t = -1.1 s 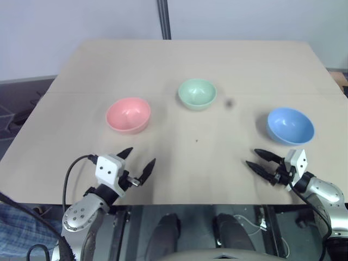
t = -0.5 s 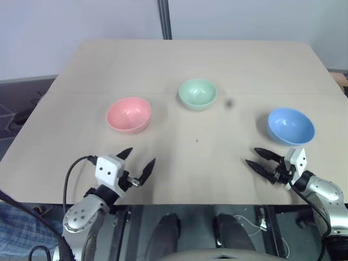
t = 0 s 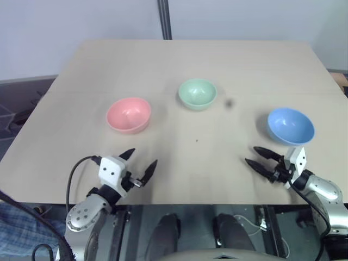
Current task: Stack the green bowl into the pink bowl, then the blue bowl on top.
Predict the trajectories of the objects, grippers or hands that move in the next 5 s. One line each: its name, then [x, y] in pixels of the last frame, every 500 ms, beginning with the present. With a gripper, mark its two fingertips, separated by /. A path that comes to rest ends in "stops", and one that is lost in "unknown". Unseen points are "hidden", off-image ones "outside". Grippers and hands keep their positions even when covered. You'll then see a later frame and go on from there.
pink bowl: [128, 115] [128, 115] [128, 115] [128, 115] [133, 116] [155, 119] [195, 131] stops
left gripper: [135, 148]/[158, 159] [143, 146]/[163, 159] [128, 119]/[150, 136] [126, 123]/[144, 140] [135, 125]/[148, 137] [155, 133]/[158, 138] [194, 147]/[196, 156] [189, 139]/[188, 161] [146, 118]/[162, 130] [128, 127]/[146, 138] [135, 131]/[152, 144]
right gripper: [253, 147]/[245, 158] [245, 138]/[237, 151] [245, 137]/[236, 151] [243, 135]/[235, 148] [243, 134]/[234, 148] [244, 133]/[235, 147] [244, 131]/[235, 145] [245, 132]/[236, 145] [245, 127]/[236, 140] [237, 112]/[229, 124] [209, 85]/[203, 100]

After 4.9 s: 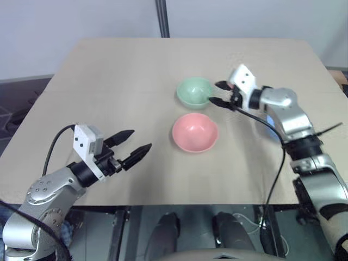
green bowl: [197, 94] [197, 94] [196, 94] [196, 91] [197, 95] [193, 114] [192, 132] [194, 132] stops
blue bowl: [290, 126] [290, 126] [290, 126] [290, 126] [290, 126] [290, 126] [291, 126] [293, 125] [295, 123] [292, 119] [269, 100]
left gripper: [135, 130]/[152, 144] [136, 132]/[154, 145] [138, 131]/[156, 145] [140, 130]/[157, 144] [143, 131]/[160, 144] [146, 130]/[163, 144] [151, 128]/[167, 144] [162, 126]/[175, 144] [172, 123]/[182, 145] [178, 122]/[187, 146] [177, 125]/[187, 147]
right gripper: [215, 84]/[208, 98] [187, 92]/[184, 107] [182, 94]/[179, 108] [190, 98]/[187, 106] [190, 107]/[189, 113] [192, 128]/[192, 134] [196, 137]/[199, 150] [229, 133]/[227, 145] [262, 129]/[256, 140] [278, 125]/[270, 133] [260, 111]/[253, 118]

